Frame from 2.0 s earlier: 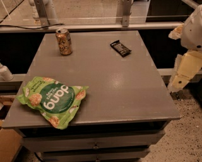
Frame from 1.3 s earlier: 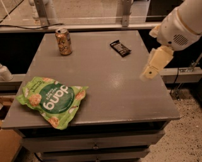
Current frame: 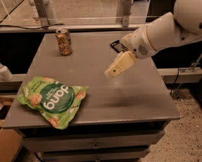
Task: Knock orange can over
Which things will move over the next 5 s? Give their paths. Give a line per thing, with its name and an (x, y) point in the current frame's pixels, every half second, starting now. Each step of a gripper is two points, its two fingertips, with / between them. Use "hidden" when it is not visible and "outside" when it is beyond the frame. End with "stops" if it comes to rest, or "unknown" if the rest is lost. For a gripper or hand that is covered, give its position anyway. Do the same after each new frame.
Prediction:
robot gripper: (107, 74)/(121, 40) (102, 73)/(119, 41) (95, 72)/(116, 43) (86, 69)/(111, 43) (77, 64)/(104, 41) (69, 61)/(97, 39) (63, 59)/(91, 38) (58, 58)/(85, 38) (54, 54)/(79, 37) (51, 49)/(73, 36) (49, 44)/(67, 35)

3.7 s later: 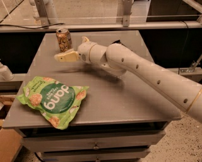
orange soda can: (64, 42) (63, 42) (62, 42) (61, 42) (61, 43) (67, 36) (74, 29) (79, 29) (84, 34) (88, 41) (91, 46)
robot gripper: (56, 57)/(83, 38) (53, 52)/(77, 37) (51, 48)/(71, 36) (50, 44)/(66, 35) (53, 42)/(66, 35) (59, 36)/(71, 28) (64, 30)/(77, 22) (70, 31)/(80, 22) (75, 38)/(83, 27) (81, 47)/(86, 35) (84, 53)/(87, 40)

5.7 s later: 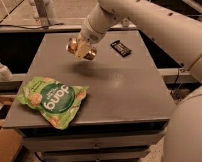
orange soda can: (81, 49) (82, 51) (83, 54) (84, 56) (85, 58) (83, 59) (79, 62) stops
robot gripper: (77, 58)/(79, 42) (79, 60)/(80, 44) (81, 63)/(80, 46) (83, 65)/(81, 48) (84, 67)/(81, 50) (85, 69)/(79, 48) (89, 76)/(75, 43) (91, 74)/(79, 41) (92, 73)/(82, 39) (96, 68)/(99, 31) (100, 67)/(115, 31)

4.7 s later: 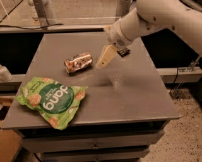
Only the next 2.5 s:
robot gripper: (98, 67)/(105, 29) (101, 67)/(120, 32) (105, 62)/(132, 31) (106, 58)/(139, 30) (108, 58)/(141, 30) (122, 56)/(155, 28)

